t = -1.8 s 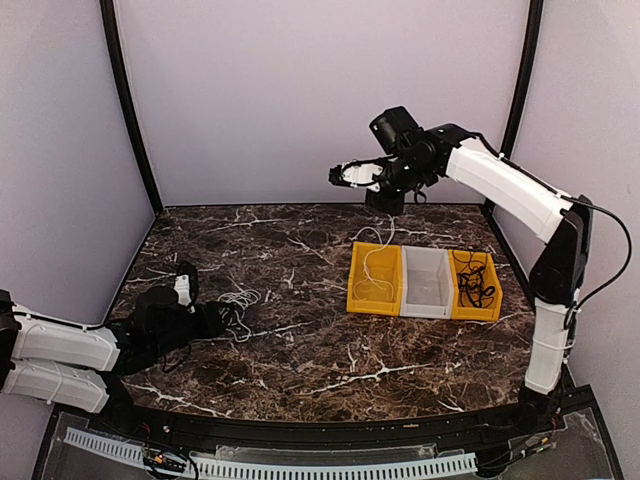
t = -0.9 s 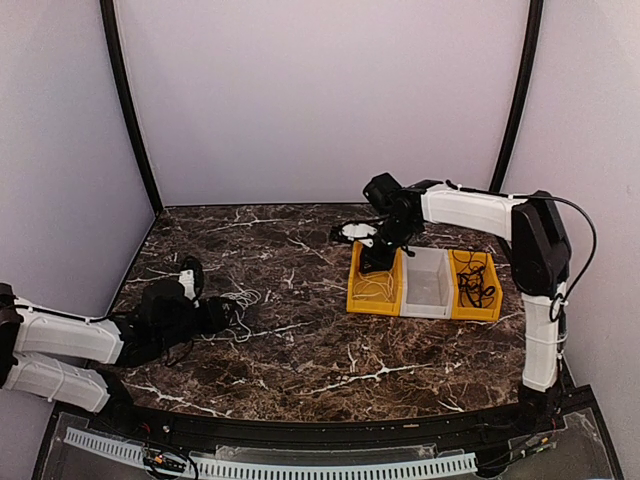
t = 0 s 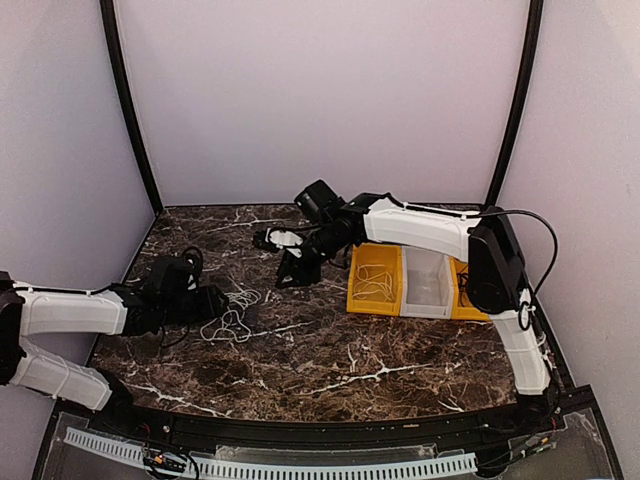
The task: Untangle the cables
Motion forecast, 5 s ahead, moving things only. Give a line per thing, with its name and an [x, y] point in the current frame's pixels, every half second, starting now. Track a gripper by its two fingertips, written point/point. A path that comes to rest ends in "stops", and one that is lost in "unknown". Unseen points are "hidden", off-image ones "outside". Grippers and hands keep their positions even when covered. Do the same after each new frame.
white cable: [230, 320] [230, 320] [231, 316] [238, 296] [240, 281] [226, 228] [196, 177] [178, 183] [200, 241] [194, 246] [194, 246]
white cable: [240, 301] [240, 301] [242, 300] [261, 303] [271, 304] [279, 304] [292, 305] stops
thin dark cable: [246, 318] [246, 318] [246, 318] [252, 321] [256, 322] [265, 324] [279, 329] stops
thin dark cable: [246, 318] [246, 318] [246, 318] [252, 321] [256, 322] [265, 324] [279, 329] stops
robot's left gripper: [210, 305]/[228, 300] [215, 308]/[224, 305] [226, 301]/[227, 300] [229, 249]/[229, 248] [225, 219]/[226, 218] [206, 131]/[206, 130] [147, 25]/[147, 24] [142, 61]/[143, 61] [161, 152]/[162, 151] [158, 149]/[158, 149] [162, 152]/[163, 151]
robot's right gripper: [278, 286]/[279, 276] [267, 312]/[268, 300] [267, 311]/[269, 296] [255, 270]/[260, 249] [241, 268]/[245, 246] [225, 294]/[226, 287] [236, 322]/[238, 316] [250, 313]/[253, 306] [242, 260]/[246, 246] [220, 275]/[226, 264] [208, 272]/[212, 263]

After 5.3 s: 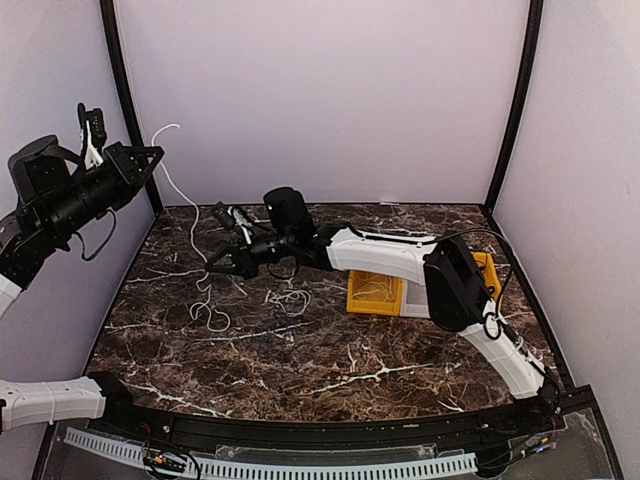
white cable: [195, 246] [235, 254] [297, 164] [349, 206] [355, 220] [366, 218] [369, 242] [370, 270] [369, 274] stops
robot's left gripper: [162, 152]/[162, 152] [148, 218]/[161, 205] [159, 256]/[173, 245] [170, 255]/[184, 245] [176, 255]/[191, 245] [177, 255]/[191, 245] [180, 255]/[194, 245] [180, 255]/[194, 245] [182, 258]/[197, 248] [182, 262]/[198, 253] [178, 260]/[193, 250]
robot's right gripper: [208, 267]/[208, 267] [252, 196]/[252, 196] [301, 126]/[301, 126] [354, 154]/[354, 154] [371, 183]/[371, 182] [382, 159]/[382, 159] [387, 203]/[388, 203] [380, 258]/[380, 258] [373, 275]/[373, 275] [389, 261]/[389, 261] [401, 282]/[401, 282]

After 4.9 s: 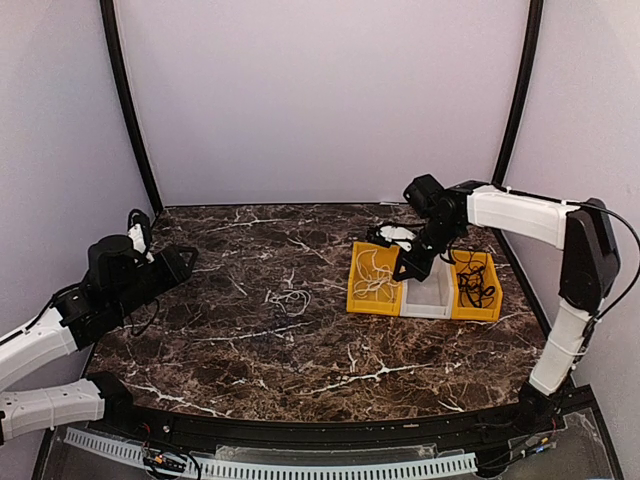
white cable: [290, 302] [290, 302] [290, 302] [290, 302] [290, 302] [290, 298] [288, 287] [277, 255] [283, 265] [289, 263] [325, 238]
robot's left gripper: [180, 260]/[196, 251] [179, 261]/[194, 251] [183, 269]/[197, 260] [225, 289]/[240, 284] [243, 300]/[257, 294] [252, 307]/[266, 301] [259, 301]/[273, 297] [280, 266]/[293, 262] [260, 284]/[263, 282] [244, 283]/[245, 283] [249, 292]/[260, 291]
robot's right gripper: [396, 278]/[396, 278] [382, 271]/[382, 271] [380, 275]/[385, 265] [353, 255]/[358, 243] [310, 299]/[312, 289] [304, 293]/[304, 291] [303, 275]/[303, 275] [297, 248]/[297, 248] [304, 252]/[304, 252] [316, 234]/[316, 233] [377, 186]/[377, 186]

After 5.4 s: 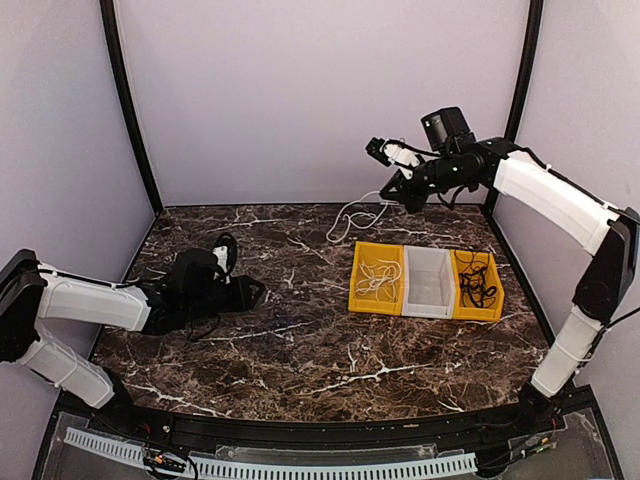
white cable: [358, 216] [377, 237] [385, 261] [380, 271] [376, 276] [377, 275] [377, 275] [377, 275] hidden [377, 275] [377, 275]
thin dark cable: [280, 329] [280, 329] [280, 329] [280, 329] [280, 329] [280, 329] [280, 329] [280, 329] [280, 331] [278, 315] [278, 289]
thin dark cable: [280, 329] [280, 329] [280, 329] [280, 329] [280, 329] [280, 329] [280, 329] [280, 329] [280, 328] [278, 323] [278, 314]
robot's left gripper: [251, 288]/[263, 287] [247, 280]/[259, 278] [247, 282]/[260, 281] [244, 281]/[257, 280] [244, 283]/[257, 282] [239, 283]/[253, 282] [239, 295]/[254, 295] [233, 315]/[253, 314] [231, 310]/[251, 309] [238, 293]/[254, 303] [268, 262]/[284, 275]
robot's right gripper: [383, 194]/[383, 194] [404, 215]/[404, 215] [412, 231]/[412, 230] [396, 259]/[396, 259] [381, 266]/[381, 266] [386, 264]/[390, 256] [370, 246]/[376, 235] [304, 356]/[300, 337] [295, 370]/[295, 362] [279, 291]/[279, 291] [276, 233]/[276, 233]

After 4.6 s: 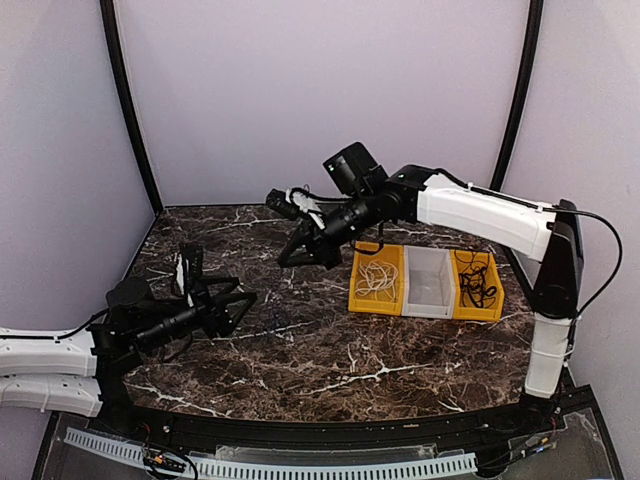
thin dark cable: [278, 312] [278, 283] [317, 211] [347, 183] [354, 183] [350, 187] [350, 188] [357, 188] [356, 186] [313, 185] [281, 197]
thin dark cable: [278, 322] [278, 312] [298, 304] [315, 299] [325, 297] [333, 296] [338, 295] [343, 292] [343, 290] [314, 279] [290, 276]
robot's left gripper: [238, 281]/[255, 295] [274, 268]/[287, 278] [283, 292]/[287, 295] [285, 302]/[294, 307] [315, 267]/[332, 275] [330, 290]/[344, 292] [326, 293]/[326, 293] [314, 275]/[329, 279] [352, 231]/[374, 239] [346, 237]/[347, 237] [272, 159]/[273, 159]
robot's right gripper: [280, 264]/[280, 264] [275, 222]/[275, 222] [327, 106]/[327, 106] [389, 67]/[389, 67] [373, 83]/[373, 82] [361, 93]/[361, 93] [365, 90]/[365, 90] [377, 88]/[377, 88] [371, 92]/[371, 92] [367, 98]/[367, 98] [333, 203]/[332, 188]

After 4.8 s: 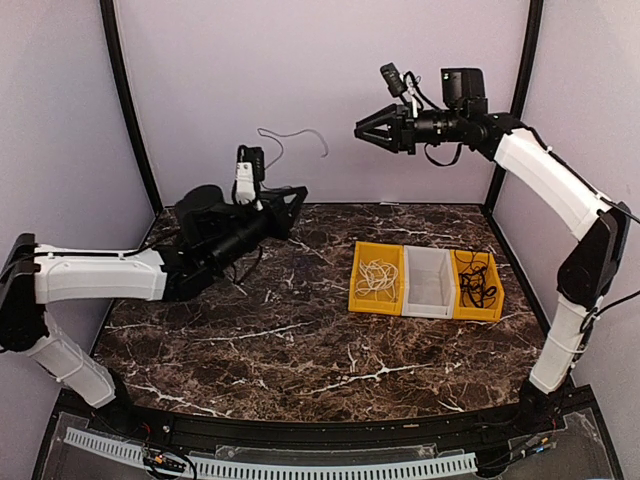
thin dark cable: [287, 185] [272, 216] [258, 244] [260, 231] [262, 225] [243, 199] [212, 159] [206, 164] [217, 194] [246, 211] [249, 214]
thin dark cable: [297, 272] [279, 281] [261, 289] [264, 277] [268, 279] [272, 298] [279, 323] [281, 327] stops
robot's left gripper: [303, 192]/[304, 192] [273, 182]/[274, 182] [267, 177]/[268, 177] [261, 167]/[261, 167] [260, 151]/[261, 151] [251, 105]/[251, 105] [203, 60]/[204, 60] [138, 7]/[138, 6] [221, 112]/[221, 111] [260, 151]/[260, 151] [262, 153]/[262, 153]
robot's right gripper: [355, 134]/[357, 128] [305, 258]/[297, 236] [270, 238]/[271, 223] [270, 238]/[269, 224] [260, 254]/[260, 254] [264, 287]/[264, 282] [278, 313]/[279, 309] [286, 312]/[289, 305] [282, 250]/[282, 234] [276, 206]/[280, 186] [267, 212]/[268, 208]

